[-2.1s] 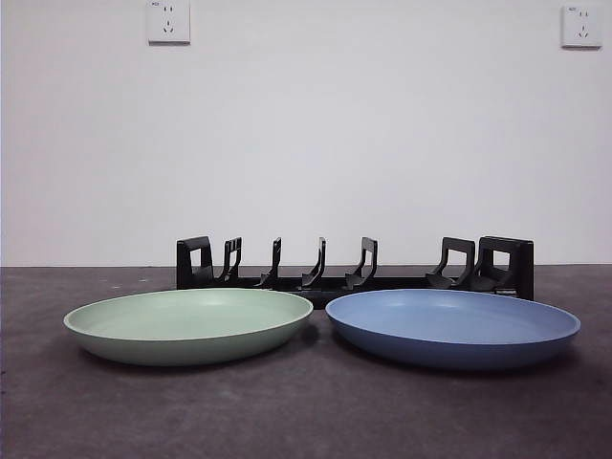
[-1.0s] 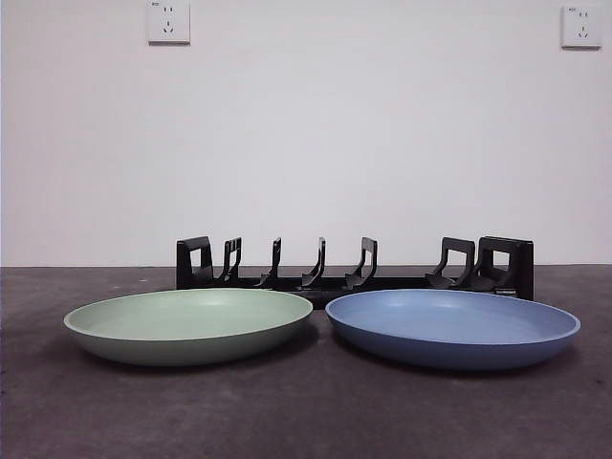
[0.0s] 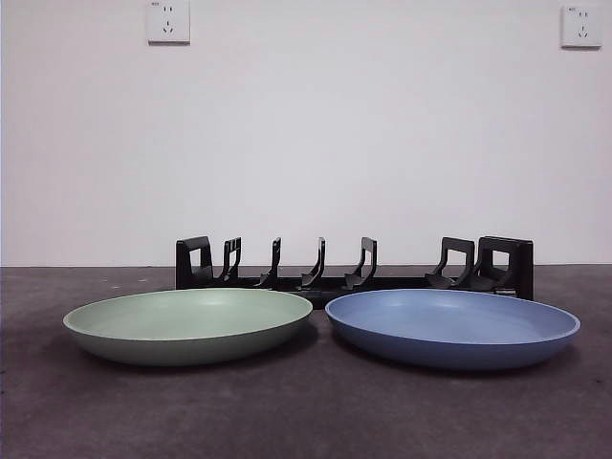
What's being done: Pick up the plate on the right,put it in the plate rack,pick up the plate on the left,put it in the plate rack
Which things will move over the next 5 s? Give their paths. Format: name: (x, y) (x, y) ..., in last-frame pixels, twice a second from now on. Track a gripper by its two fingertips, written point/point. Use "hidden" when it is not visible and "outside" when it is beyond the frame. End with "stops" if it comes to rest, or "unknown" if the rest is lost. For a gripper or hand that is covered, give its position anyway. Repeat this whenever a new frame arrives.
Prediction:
blue plate: (452, 328) (452, 328) (452, 328) (451, 328) (432, 325) (457, 171) (430, 85) (414, 65) (390, 71) (358, 90) (315, 75)
left gripper: outside outside (75, 9)/(69, 0) (73, 16)/(67, 3) (78, 15)/(73, 3) (174, 28)/(170, 0) (287, 94)/(304, 7) (305, 107)/(318, 54) (311, 110)/(313, 73) (312, 109)/(313, 83) (337, 77)/(329, 60)
right gripper: outside (517, 186)/(605, 244) (495, 280)/(588, 319) (510, 316)/(571, 331) (519, 324)/(535, 324) (537, 156)/(552, 156) (520, 74)/(539, 76) (499, 54)/(519, 59) (489, 46)/(510, 60) (474, 46)/(496, 84) outside

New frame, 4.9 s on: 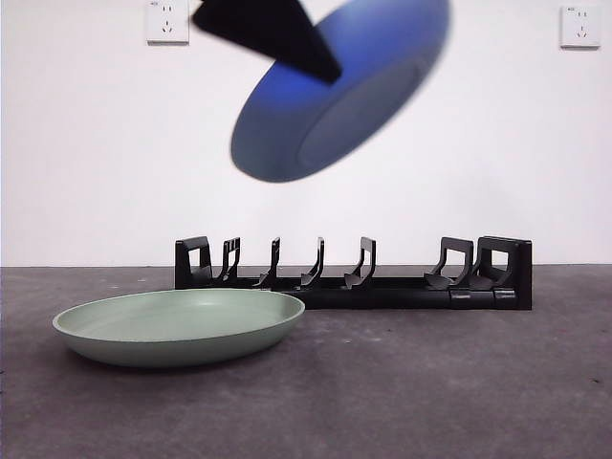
blue plate: (341, 84) (250, 56) (248, 153) (253, 201) (264, 218) stops
green plate: (180, 327) (180, 327) (180, 327) (180, 327) (180, 327) (180, 327) (180, 327) (180, 327) (180, 327) (180, 327) (190, 311)
left gripper: (337, 77)/(329, 60) outside (260, 110)/(253, 102) (264, 162)/(261, 153) (258, 173)/(274, 165) (258, 151)/(277, 142) outside outside outside outside outside
right gripper: outside outside outside outside outside outside (376, 71)/(423, 111) (299, 244)/(345, 270) (269, 288)/(317, 310) (269, 313)/(302, 323) (298, 300)/(306, 299)

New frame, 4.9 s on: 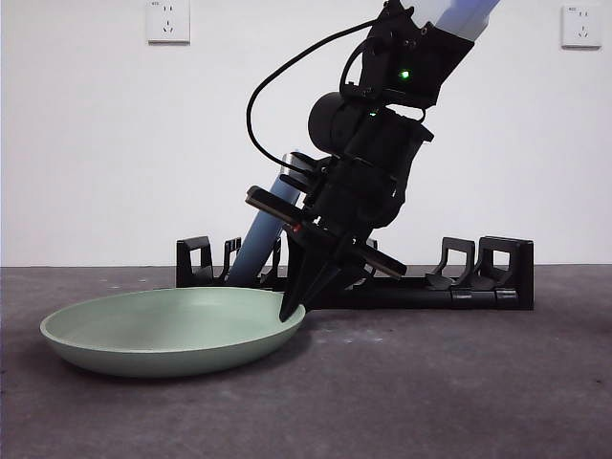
green plate: (173, 331) (305, 173) (363, 99) (365, 95) (358, 99) (364, 97) (372, 67) (371, 96) (359, 169) (352, 211) (359, 220)
left gripper: outside (171, 15)/(175, 2) (259, 142)/(292, 86) (280, 130)/(295, 89) (292, 126)/(295, 94) (320, 110)/(318, 81) outside (401, 86)/(395, 74) (387, 138)/(382, 125) (376, 183)/(375, 173) (364, 202)/(381, 198)
right gripper: (283, 320)/(291, 319) (400, 157)/(411, 158) (457, 90)/(473, 94) (462, 85)/(478, 91) (460, 79)/(478, 98) (469, 35)/(491, 68) outside outside outside outside outside

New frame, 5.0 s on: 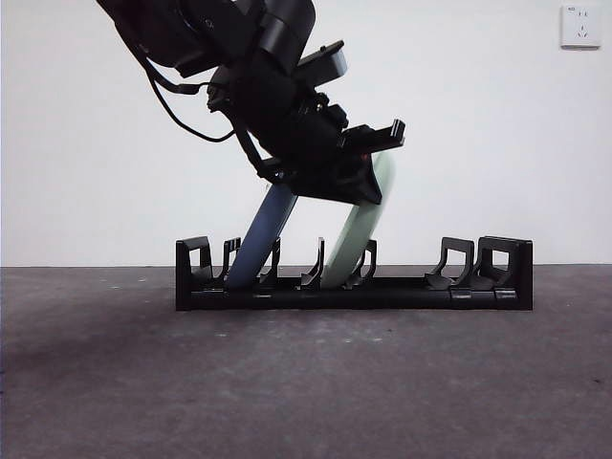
left gripper: (363, 204)/(381, 200) (372, 162)/(399, 155) (287, 35)/(314, 19) outside outside outside outside outside outside outside outside

